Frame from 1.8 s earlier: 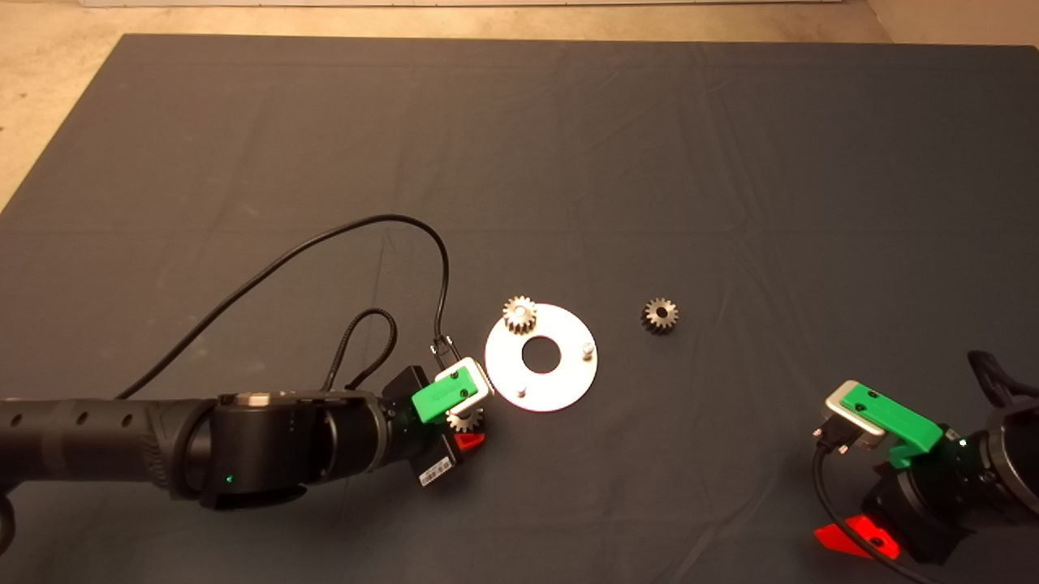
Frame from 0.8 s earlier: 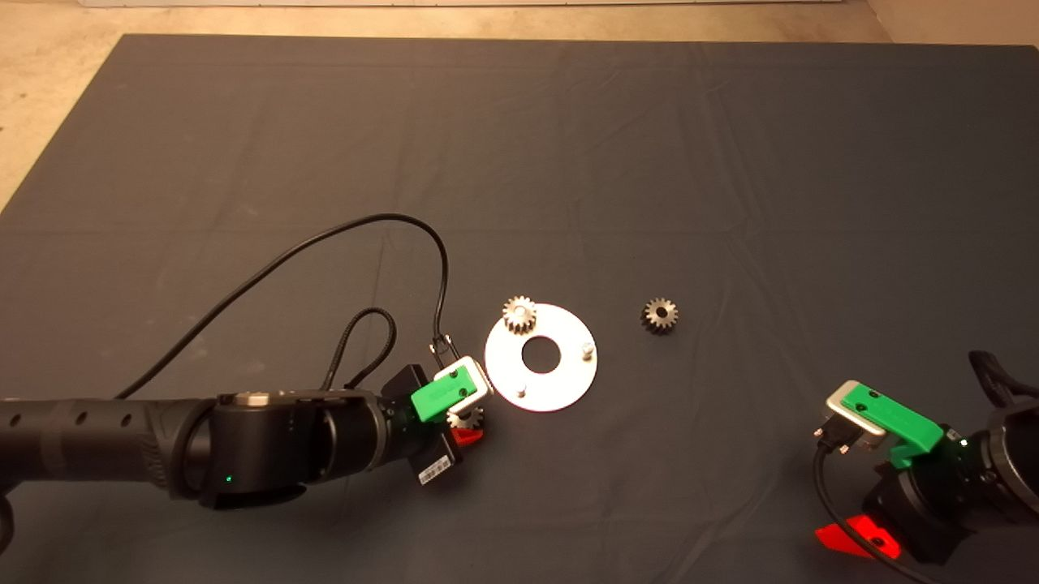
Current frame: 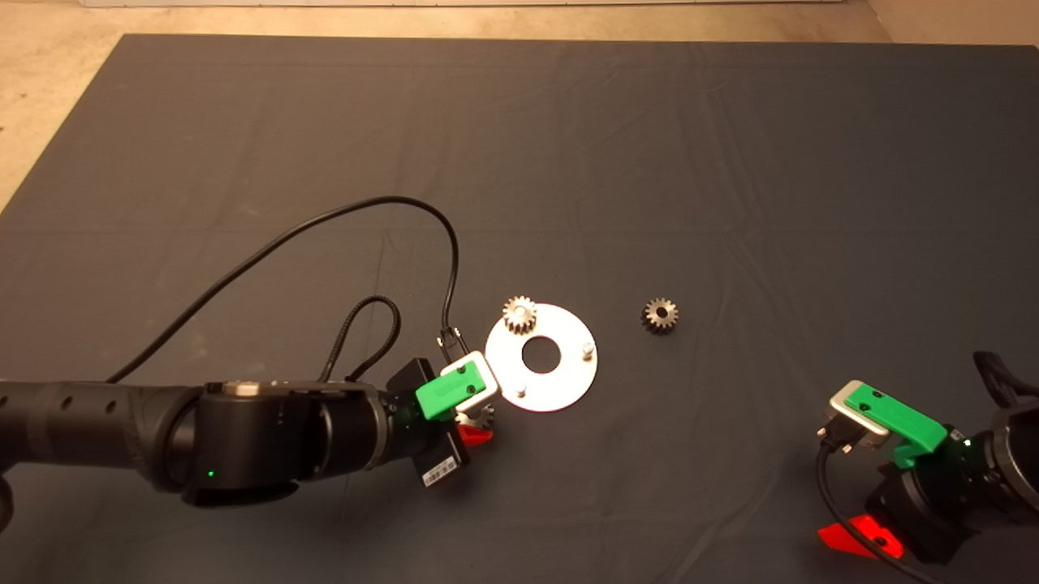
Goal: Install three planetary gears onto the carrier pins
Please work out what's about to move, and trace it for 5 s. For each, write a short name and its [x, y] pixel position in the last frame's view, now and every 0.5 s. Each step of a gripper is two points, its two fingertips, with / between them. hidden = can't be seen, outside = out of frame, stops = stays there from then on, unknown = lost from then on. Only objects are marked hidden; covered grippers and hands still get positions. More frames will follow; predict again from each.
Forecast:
small silver gear: [477, 415] [493, 408] [509, 393] [526, 386] [526, 381] [526, 380] [526, 382] stops
robot's left gripper: [474, 406]/[483, 425] [487, 399]/[496, 417] [507, 382]/[515, 400] [520, 377]/[528, 395] [521, 372]/[529, 390] [520, 369]/[528, 386] [520, 371]/[528, 388] [520, 374]/[528, 391] [525, 380]/[532, 397] stops
robot's right gripper: [829, 533]/[882, 478] [828, 533]/[882, 478] [833, 533]/[887, 479] [839, 533]/[894, 479] [844, 533]/[899, 479] [849, 533]/[905, 480] [854, 534]/[909, 480] [856, 534]/[912, 480] [860, 535]/[915, 480] [877, 539]/[932, 484] [892, 546]/[947, 490]

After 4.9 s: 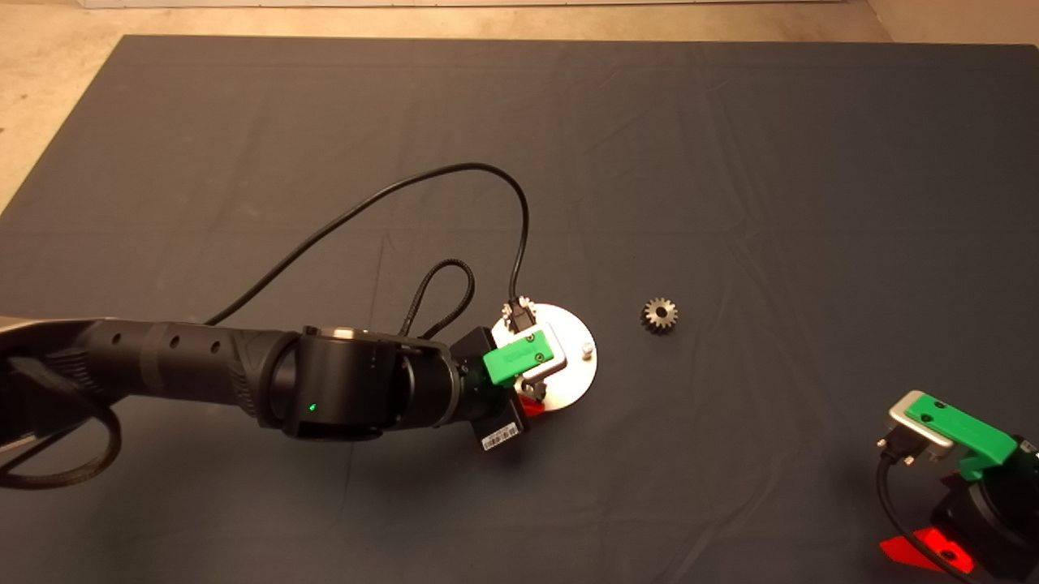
small silver gear: [531, 389] [526, 388] [524, 388] [524, 388] [524, 388] [519, 386] [511, 384] stops
robot's left gripper: [526, 380]/[534, 397] [520, 379]/[528, 396] [519, 378]/[527, 395] [519, 378]/[527, 395] [519, 377]/[526, 395] [509, 372]/[517, 389] [507, 371]/[515, 388] [507, 369]/[516, 390] [508, 364]/[522, 396] [505, 347]/[522, 390] [457, 338]/[478, 385]
robot's right gripper: [892, 546]/[947, 489] [889, 546]/[943, 490] [889, 547]/[943, 490] [889, 547]/[943, 491] [889, 547]/[943, 491] [891, 547]/[946, 491] [891, 547]/[945, 491] [890, 548]/[945, 492] [891, 548]/[945, 492] [889, 538]/[945, 482] [877, 525]/[931, 470]

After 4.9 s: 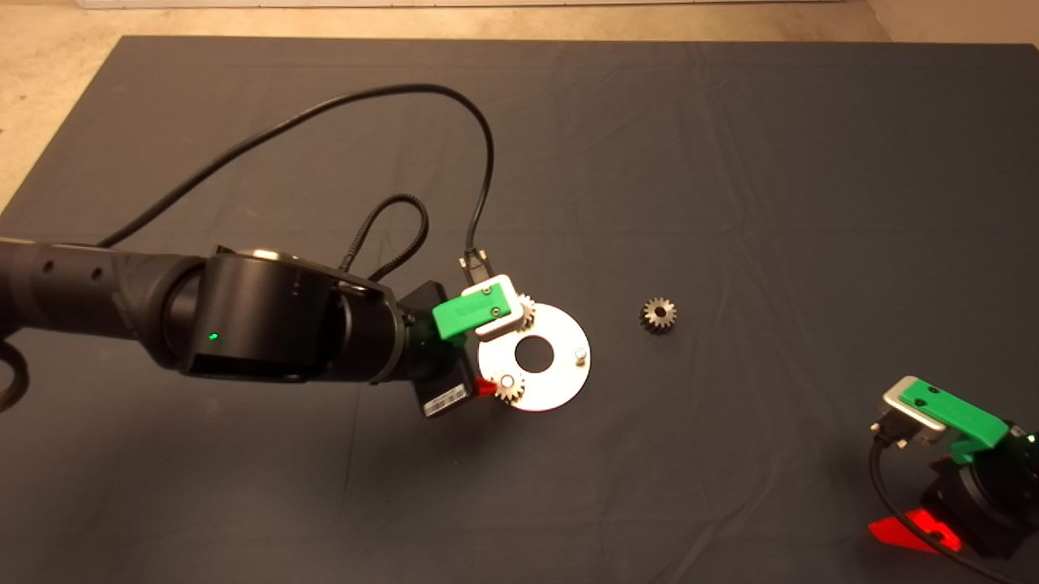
robot's left gripper: [473, 331]/[493, 379] [311, 419]/[350, 457] [272, 454]/[316, 491] [270, 457]/[314, 493] [267, 457]/[311, 493] [250, 459]/[295, 493] [251, 459]/[295, 494] [249, 459]/[293, 494] [247, 460]/[292, 495] [263, 461]/[306, 496] [259, 461]/[303, 496]
robot's right gripper: [883, 531]/[937, 476] [775, 458]/[823, 410] [742, 396]/[791, 352] [695, 371]/[741, 330] [662, 350]/[706, 311] [658, 355]/[700, 317] [648, 351]/[685, 315] [647, 344]/[678, 311] [650, 341]/[675, 313] [652, 335]/[674, 309] [654, 330]/[672, 309]

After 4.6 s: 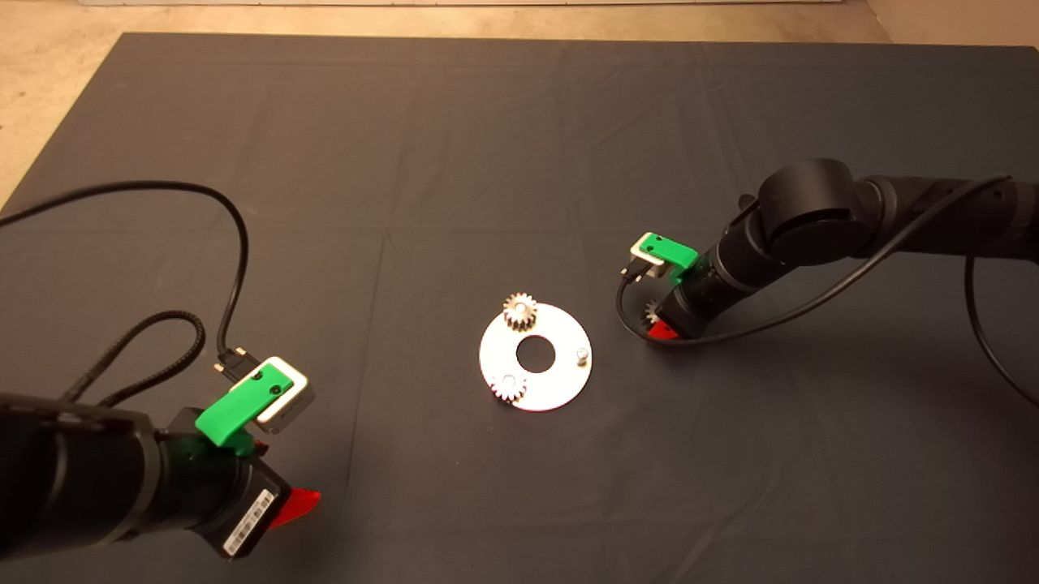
small silver gear: [659, 315] [659, 314] [659, 313] [657, 315] [653, 318] [629, 335] [592, 351] [596, 345] [593, 342] [590, 350] [587, 351]
robot's left gripper: [264, 461]/[307, 496] [259, 461]/[303, 496] [260, 461]/[303, 496] [261, 461]/[304, 496] [264, 461]/[307, 496] [279, 460]/[321, 497] [279, 460]/[321, 497] [279, 460]/[321, 497] [284, 460]/[325, 497] [289, 460]/[330, 498] [296, 461]/[337, 498]
robot's right gripper: [652, 333]/[674, 308] [655, 328]/[671, 308] [657, 325]/[671, 308] [657, 325]/[670, 309] [653, 334]/[664, 316] [633, 347]/[642, 326] [594, 364]/[602, 341] [609, 356]/[617, 333] [604, 351]/[612, 329] [596, 366]/[604, 344] [596, 361]/[605, 339]

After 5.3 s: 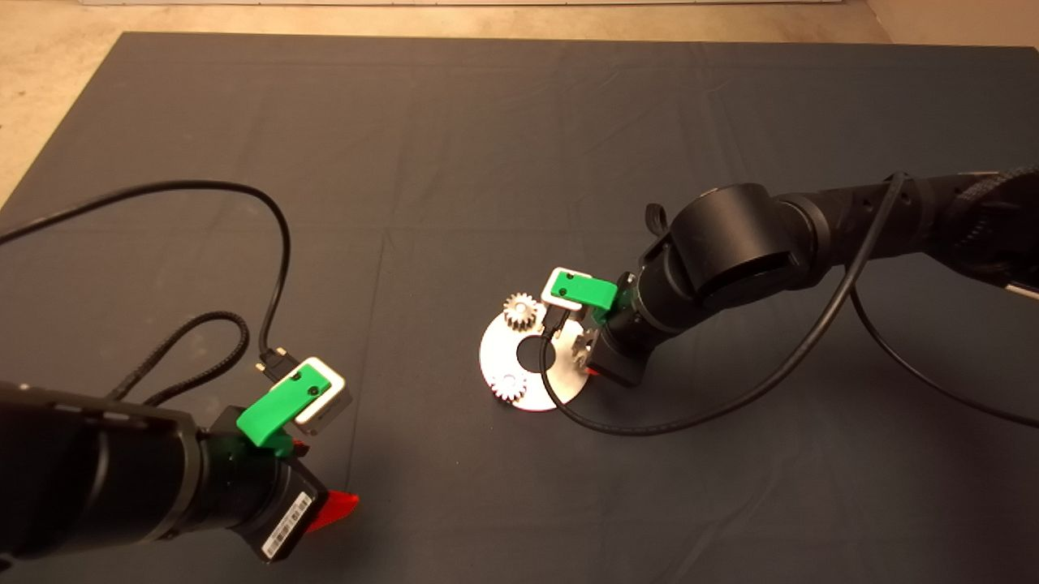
robot's left gripper: [304, 461]/[345, 499] [317, 463]/[358, 501] [317, 463]/[358, 500] [323, 463]/[363, 502] [323, 463]/[363, 502] [323, 464]/[365, 501] [323, 464]/[365, 501] [323, 464]/[365, 501] [323, 464]/[365, 501] [325, 464]/[366, 502] [374, 471]/[413, 516]
robot's right gripper: [590, 360]/[599, 339] [589, 364]/[598, 343] [588, 362]/[597, 341] [582, 360]/[592, 340] [582, 361]/[591, 341] [582, 361]/[591, 341] [582, 362]/[592, 340] [580, 364]/[592, 338] [578, 370]/[595, 334] [616, 368]/[636, 325] [804, 418]/[840, 388]

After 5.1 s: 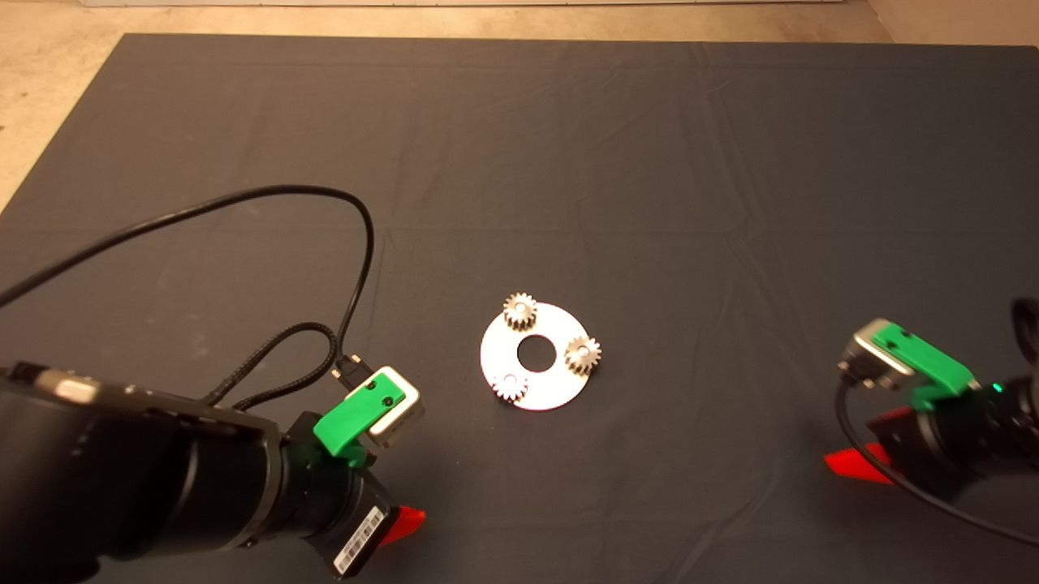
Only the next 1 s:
robot's left gripper: [372, 472]/[413, 515] [365, 474]/[406, 514] [302, 492]/[345, 523]
robot's right gripper: [833, 456]/[870, 428] [931, 531]/[972, 509] [832, 540]/[856, 503]

